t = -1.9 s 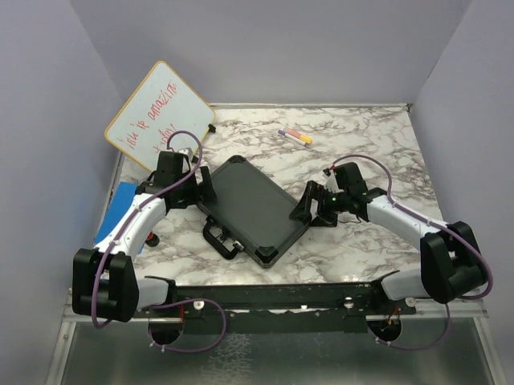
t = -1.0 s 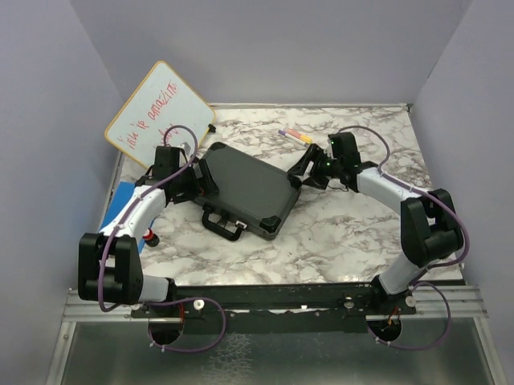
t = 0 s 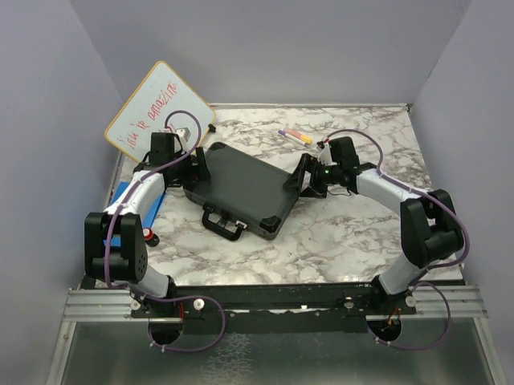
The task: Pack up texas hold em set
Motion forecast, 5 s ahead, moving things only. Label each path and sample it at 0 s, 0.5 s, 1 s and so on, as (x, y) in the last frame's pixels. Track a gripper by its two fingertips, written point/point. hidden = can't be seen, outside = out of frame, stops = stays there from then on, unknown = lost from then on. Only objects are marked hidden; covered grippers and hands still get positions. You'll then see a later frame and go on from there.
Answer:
black poker case: (243, 191) (256, 187) (269, 184) (275, 182) stops
robot's left gripper: (189, 178)/(212, 176) (195, 181)/(213, 178) (225, 187)/(241, 183) stops
robot's right gripper: (284, 187)/(299, 194) (292, 176)/(303, 182) (313, 158)/(328, 163) (287, 186)/(302, 183) (273, 231)/(276, 228) (274, 228)/(277, 225) (275, 221)/(278, 218) (271, 230)/(280, 222) (266, 232)/(274, 224) (277, 208)/(285, 204) (272, 220)/(281, 215)

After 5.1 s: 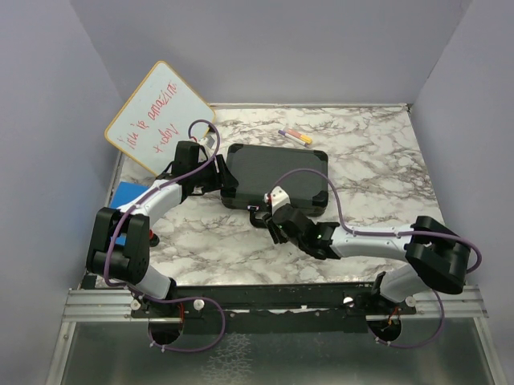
robot's left gripper: (225, 187)/(237, 184) (224, 187)/(237, 184) (224, 187)/(236, 185) (224, 187)/(236, 185) (224, 187)/(237, 185) (221, 187)/(240, 183) (225, 187)/(242, 184) (225, 188)/(241, 184) (225, 188)/(241, 185) (225, 186)/(241, 183) (207, 178)/(229, 173)
robot's right gripper: (269, 228)/(279, 220) (265, 237)/(272, 231) (268, 229)/(275, 225) (272, 209)/(279, 207) (275, 207)/(286, 206) (274, 206)/(284, 205) (273, 213)/(279, 211) (274, 216)/(280, 214) (274, 213)/(279, 212) (275, 213)/(278, 212) (287, 173)/(304, 171)

